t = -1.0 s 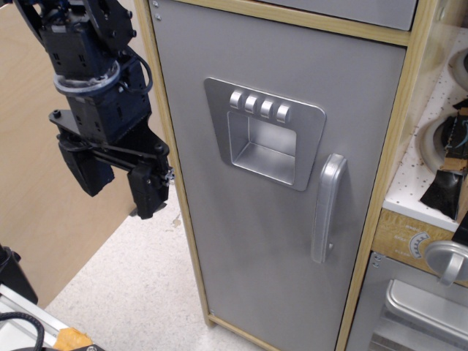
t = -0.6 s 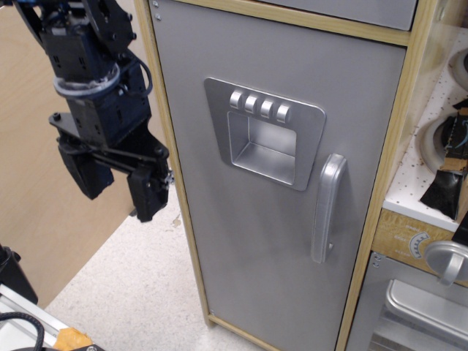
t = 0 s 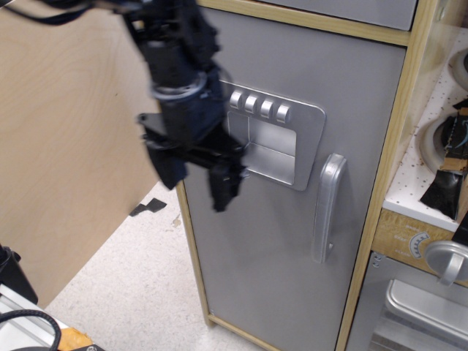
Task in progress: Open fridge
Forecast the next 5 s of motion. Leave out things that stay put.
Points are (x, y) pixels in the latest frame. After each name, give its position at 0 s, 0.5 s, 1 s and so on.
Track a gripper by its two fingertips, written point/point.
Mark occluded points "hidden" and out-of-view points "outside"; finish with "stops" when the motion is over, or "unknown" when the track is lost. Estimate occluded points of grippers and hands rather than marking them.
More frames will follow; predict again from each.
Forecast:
grey toy fridge door: (273, 172) (273, 172) (273, 172) (273, 172) (273, 172) (266, 179) (255, 190) (255, 190) (255, 190) (253, 192) (251, 193)
black robot gripper: (170, 189)/(219, 211) (227, 199)/(277, 220) (271, 209)/(322, 227) (298, 197)/(344, 213) (314, 189)/(356, 201) (295, 206)/(323, 214) (263, 235)/(290, 242) (297, 286)/(354, 313) (358, 260)/(415, 299) (348, 236)/(401, 275) (339, 212)/(388, 250)

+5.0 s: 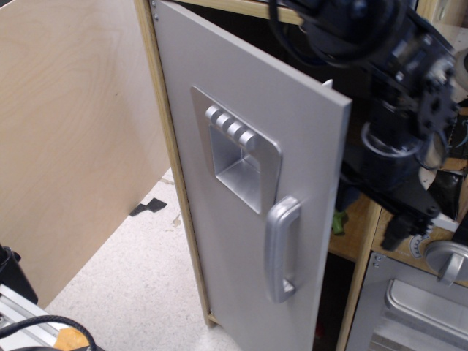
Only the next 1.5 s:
grey toy fridge door: (251, 193) (229, 203) (205, 212) (167, 216)
black robot gripper: (339, 212)/(388, 250) (287, 217)/(337, 250) (229, 208)/(276, 236) (174, 190)/(217, 223)

